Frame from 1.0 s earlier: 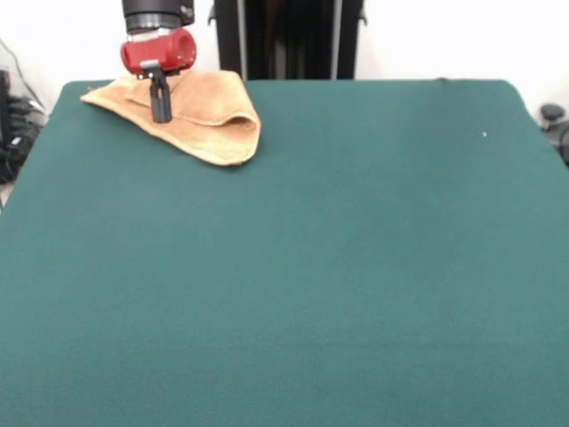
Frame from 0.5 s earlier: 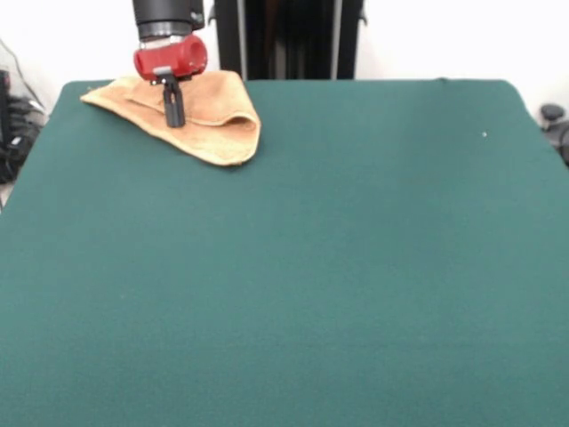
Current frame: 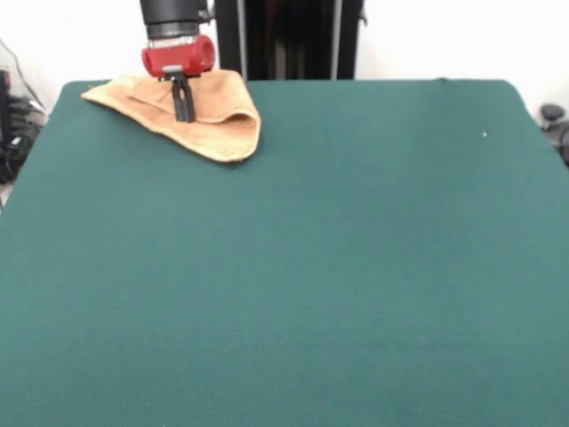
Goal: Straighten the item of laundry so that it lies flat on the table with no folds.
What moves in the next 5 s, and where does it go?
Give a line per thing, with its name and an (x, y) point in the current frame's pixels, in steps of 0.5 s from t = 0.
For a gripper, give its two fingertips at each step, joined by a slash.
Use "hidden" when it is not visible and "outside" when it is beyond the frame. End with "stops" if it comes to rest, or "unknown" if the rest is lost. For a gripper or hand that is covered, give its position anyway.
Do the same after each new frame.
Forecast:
orange towel: (189, 109) (189, 109) (188, 109) (188, 109) (187, 109) (186, 110) (185, 111) (184, 112) (183, 113) (174, 117) (164, 121)
gripper: (188, 119)/(188, 119) (186, 119)/(186, 119) (184, 120)/(184, 120) (184, 120)/(184, 120) (183, 119)/(183, 119) (181, 120)/(181, 120) (180, 121)/(180, 121) (179, 121)/(179, 121) (177, 122)/(177, 122) (167, 128)/(167, 128) (150, 136)/(150, 136)

